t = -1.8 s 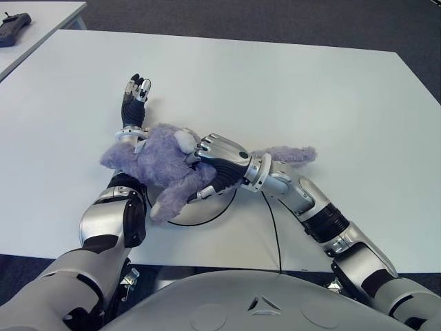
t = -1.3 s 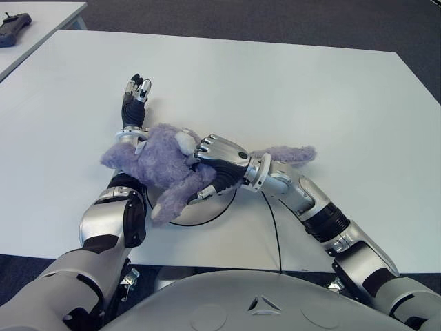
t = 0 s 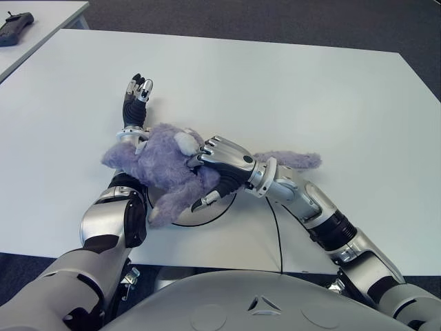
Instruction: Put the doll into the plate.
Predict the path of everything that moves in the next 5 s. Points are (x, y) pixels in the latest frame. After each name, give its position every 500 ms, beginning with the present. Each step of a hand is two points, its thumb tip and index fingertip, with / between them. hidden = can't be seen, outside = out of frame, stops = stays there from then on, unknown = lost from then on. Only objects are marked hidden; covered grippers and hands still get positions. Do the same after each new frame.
purple plush rabbit doll: (196, 168) (196, 167) (196, 164) (196, 162) (196, 160) (196, 158) (197, 156) (197, 154) (197, 152) (199, 147) (201, 146)
right robot hand: (192, 210)/(189, 166) (194, 208)/(192, 166) (196, 203)/(195, 163) (197, 195)/(197, 159) (198, 191)/(198, 155) (199, 186)/(199, 152) (200, 183)/(200, 149) (202, 180)/(201, 145) (204, 176)/(199, 138) (206, 167)/(193, 107) (208, 163)/(192, 97)

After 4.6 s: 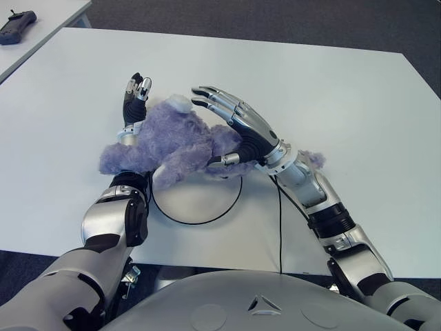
right robot hand: (207, 165)/(192, 100) (209, 162)/(192, 95) (211, 157)/(196, 89) (214, 148)/(202, 77) (217, 133)/(205, 56) (222, 118)/(208, 37) (231, 102)/(212, 27) (240, 86)/(216, 17) (249, 66)/(221, 8) (262, 27)/(233, 2) (270, 9)/(244, 0)

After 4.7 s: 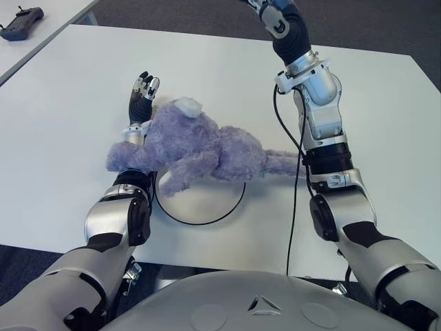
right robot hand: (267, 12)/(237, 0) (271, 8)/(249, 0) (276, 4)/(262, 0) (281, 0)/(275, 0) (297, 1)/(295, 0) (311, 0)/(316, 0) (333, 0)/(345, 0) (351, 4)/(363, 0) (350, 23)/(361, 16) (340, 46)/(349, 40) (326, 61)/(334, 58)

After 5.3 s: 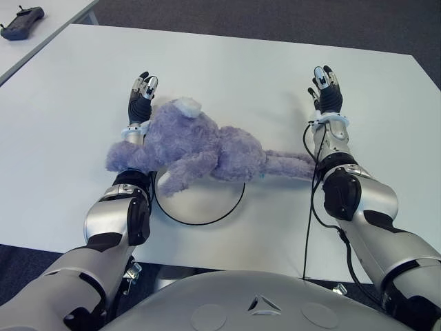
purple plush rabbit doll: (206, 150) (206, 150) (206, 150) (206, 150) (205, 150) (204, 150) (203, 151) (201, 152) (200, 153) stops
right robot hand: (318, 68)/(326, 66) (313, 74)/(321, 74) (311, 79)/(319, 78) (312, 80)/(321, 78) (308, 82)/(318, 79) (304, 85)/(315, 80) (298, 85)/(309, 81) (295, 86)/(305, 80) (293, 87)/(303, 79) (290, 87)/(300, 79) (286, 88)/(296, 79)

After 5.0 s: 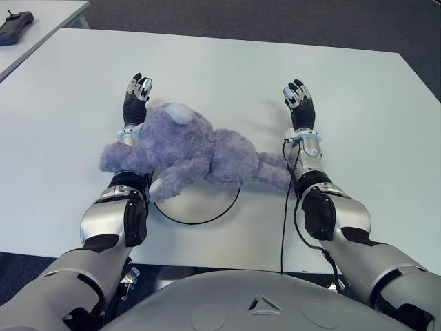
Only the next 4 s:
purple plush rabbit doll: (198, 155) (196, 157) (194, 159) (192, 160) stops
right robot hand: (286, 88)/(296, 79) (281, 90)/(290, 80) (274, 91)/(286, 81) (267, 93)/(282, 79) (261, 94)/(279, 78) (259, 95)/(278, 77) stops

